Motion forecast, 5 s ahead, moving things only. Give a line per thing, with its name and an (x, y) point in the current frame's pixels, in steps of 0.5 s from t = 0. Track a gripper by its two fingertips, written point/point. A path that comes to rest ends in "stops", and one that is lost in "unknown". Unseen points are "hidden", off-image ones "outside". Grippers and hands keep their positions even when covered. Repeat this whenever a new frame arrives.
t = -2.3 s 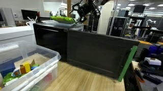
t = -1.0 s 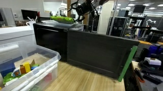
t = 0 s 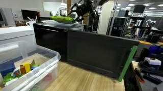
green snack bag: (62, 19) (61, 20) (61, 20) (65, 17) (71, 15) (76, 14) (79, 12) (84, 11) (92, 13) (99, 16) (100, 19)
gripper: (72, 22)/(68, 15) (70, 20)/(69, 19) (70, 18)/(70, 18) (71, 12)/(71, 12) (75, 9)/(75, 9) (79, 8)/(79, 8) (81, 5)/(81, 5) (87, 4)/(87, 4) (95, 6)/(95, 6) (103, 9)/(103, 9) (105, 13)/(105, 13)

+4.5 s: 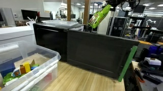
green snack bag: (100, 16) (100, 20) (99, 23) (99, 26) (96, 29) (93, 32) (89, 32) (86, 33) (83, 33) (80, 34) (78, 35)
gripper: (103, 9)/(103, 9) (105, 13)/(105, 13) (104, 19)/(104, 19) (102, 19)/(102, 19) (99, 25)/(99, 24) (95, 30)/(95, 30) (92, 29)/(92, 29) (89, 29)/(89, 29) (87, 29)/(87, 29) (84, 31)/(84, 31) (83, 33)/(83, 33)

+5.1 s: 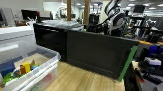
gripper: (82, 34)/(82, 34) (80, 36)/(80, 36) (78, 36)/(78, 36) (78, 39)/(77, 39) (76, 41)/(76, 41) (74, 43)/(74, 43) (70, 43)/(70, 43) (69, 45)/(68, 43) (71, 46)/(67, 40) (73, 46)/(68, 39) (77, 45)/(73, 38)

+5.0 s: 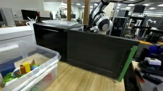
black microwave door with green handle: (100, 54) (100, 54) (100, 54) (100, 54) (100, 54) (100, 54) (100, 54) (100, 54) (100, 53) (99, 51) (97, 50)
gripper: (77, 45)/(73, 38) (86, 43)/(81, 37) (96, 34)/(92, 28) (101, 23)/(100, 12) (113, 23)/(118, 10) (121, 25)/(135, 10) (126, 31)/(146, 22) (122, 30)/(146, 24) (114, 38)/(133, 38) (109, 41)/(122, 43) (107, 40)/(119, 43)

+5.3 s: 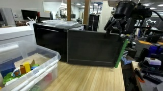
black microwave door with green handle: (96, 49) (93, 47) (89, 45) (85, 44) (83, 43) (82, 43) (82, 43) (82, 43) (81, 43) (78, 42) (77, 42)
gripper: (107, 39)/(118, 42) (105, 36)/(114, 40) (105, 36)/(112, 40) (106, 39)/(110, 43) (106, 43)/(109, 48) (104, 44)/(106, 49) (100, 43)/(100, 46) (94, 40)/(93, 42) (90, 39)/(87, 39) (85, 36)/(81, 35) (84, 36)/(80, 35)

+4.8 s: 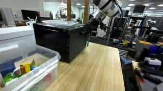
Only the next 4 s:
black microwave door with green handle: (78, 42) (77, 42) (77, 42) (76, 42) (75, 42) (74, 41) (73, 41) (71, 41) (69, 40)
gripper: (85, 36)/(80, 35) (84, 37)/(80, 35) (85, 37)/(80, 35) (85, 37)/(80, 35) (82, 38)/(77, 36) (81, 38)/(75, 37) (85, 37)/(80, 37) (85, 36)/(80, 35) (81, 37)/(75, 37)

